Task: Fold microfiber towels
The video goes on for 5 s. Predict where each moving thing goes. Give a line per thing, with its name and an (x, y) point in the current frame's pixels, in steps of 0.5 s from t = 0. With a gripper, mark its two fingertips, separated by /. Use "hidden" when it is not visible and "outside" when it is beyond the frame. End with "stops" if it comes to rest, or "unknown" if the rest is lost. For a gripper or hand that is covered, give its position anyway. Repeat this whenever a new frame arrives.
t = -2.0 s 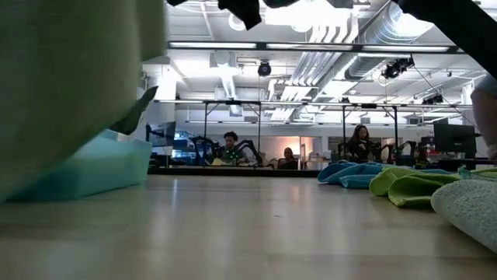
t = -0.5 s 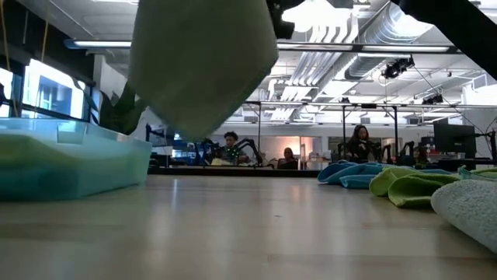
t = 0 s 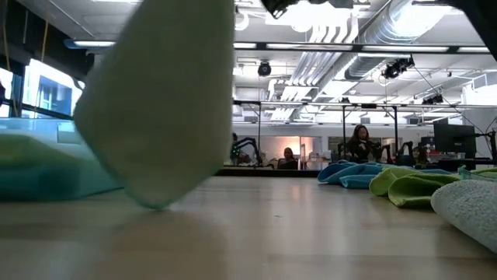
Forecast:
pale green microfiber towel: (159, 93) (281, 93) (252, 86) (252, 127) (234, 144) (239, 132) (242, 124) (226, 124) (196, 124) (169, 124) (227, 117)
robot's left gripper: outside outside outside outside (203, 65)/(203, 65) (244, 17)/(244, 17) outside outside outside outside (243, 7)/(243, 7)
robot's right gripper: outside outside outside outside outside outside outside outside outside/(287, 0) outside outside

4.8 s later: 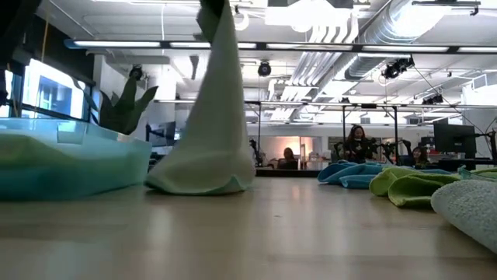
pale green microfiber towel: (210, 124) (243, 108) (235, 105) (213, 99) (217, 96) (237, 101) (256, 114) (245, 117) (248, 117) (256, 117) (258, 117)
robot's left gripper: (226, 19)/(226, 19) outside outside outside outside outside outside outside outside outside outside
robot's right gripper: outside outside outside outside (299, 3)/(296, 6) (303, 70)/(303, 70) (294, 30)/(289, 42) (267, 26)/(253, 47) (251, 17)/(231, 42) (280, 12)/(249, 41) outside/(288, 27)

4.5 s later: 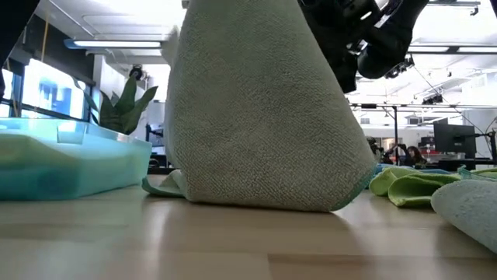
pale green microfiber towel: (256, 117) (258, 117) (259, 117) (260, 117) (259, 117) (258, 117) (262, 114) (272, 108) (283, 101) (291, 94) (295, 86)
robot's left gripper: outside outside outside outside outside outside outside outside (235, 19)/(235, 19) (238, 18)/(238, 18) (235, 6)/(235, 6)
robot's right gripper: (280, 12)/(249, 41) outside/(288, 27) (338, 23)/(300, 57) (346, 48)/(312, 83) (365, 54)/(332, 90) (364, 90)/(341, 115) (337, 107)/(337, 107) (335, 87)/(335, 87) (335, 77)/(335, 77) (331, 49)/(331, 49) (342, 35)/(342, 35)

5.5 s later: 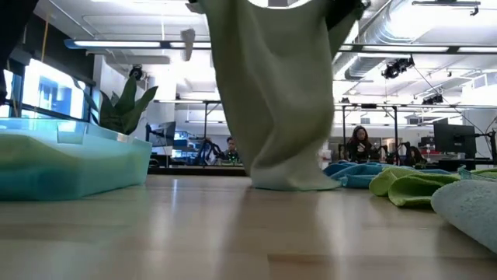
pale green microfiber towel: (278, 86) (273, 87) (271, 87) (268, 86) (266, 86) (257, 81) (250, 82) (250, 86) (248, 97) (249, 118) (253, 128)
robot's left gripper: outside outside outside outside (213, 1)/(213, 1) (205, 12)/(205, 12) (202, 19)/(202, 19) (205, 20)/(205, 20) (207, 24)/(207, 24) (179, 86)/(179, 86) (157, 104)/(157, 104)
robot's right gripper: (325, 30)/(325, 30) (322, 17)/(322, 17) (304, 3)/(304, 3) (315, 13)/(315, 13) (314, 31)/(314, 31) (308, 26)/(308, 26) (304, 28)/(304, 28) (302, 30)/(302, 30) (302, 35)/(302, 35) (330, 98)/(330, 98) (356, 120)/(356, 120)

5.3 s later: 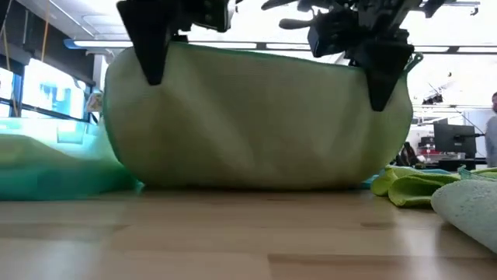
pale green microfiber towel: (256, 126) (250, 143) (245, 158) (245, 162) (245, 166) (239, 172) (242, 177) (245, 178) (258, 179) (262, 180) (262, 180)
robot's left gripper: (156, 85)/(156, 85) (167, 128)/(167, 128) (182, 143)/(182, 143) (179, 166)/(179, 166) (182, 165)/(182, 165) (174, 163)/(175, 165) (171, 160)/(172, 165) (184, 153)/(182, 154) (190, 152)/(187, 152) (210, 159)/(213, 162) (196, 179)/(197, 182)
robot's right gripper: (376, 113)/(376, 113) (345, 126)/(345, 126) (312, 143)/(312, 143) (301, 153)/(301, 153) (300, 157)/(300, 157) (305, 162)/(303, 158) (301, 156)/(301, 156) (299, 169)/(298, 170) (330, 183)/(327, 184) (330, 144)/(328, 146) (343, 136)/(355, 146)

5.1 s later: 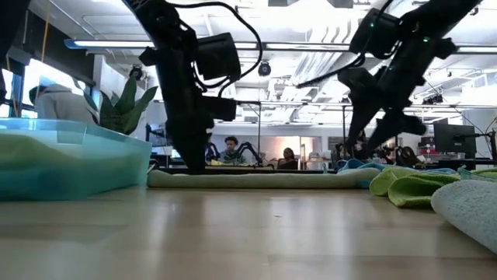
pale green microfiber towel: (262, 180) (262, 180) (261, 180) (260, 180) (260, 180) (261, 180) (261, 180) (261, 180) (259, 180) (253, 180) (248, 180)
robot's left gripper: (201, 178)/(202, 181) (212, 175)/(216, 177) (213, 173)/(218, 176) (213, 172)/(218, 176) (213, 173)/(218, 176) (213, 173)/(218, 176) (215, 172)/(220, 175) (217, 171)/(223, 174) stops
robot's right gripper: (348, 141)/(362, 151) (372, 153)/(394, 163) (350, 169)/(373, 180) (349, 173)/(372, 184) (347, 167)/(370, 180) (352, 168)/(375, 180) (351, 168)/(374, 181) (347, 165)/(369, 177) (349, 174)/(371, 187) (343, 174)/(361, 185) (339, 173)/(340, 173)

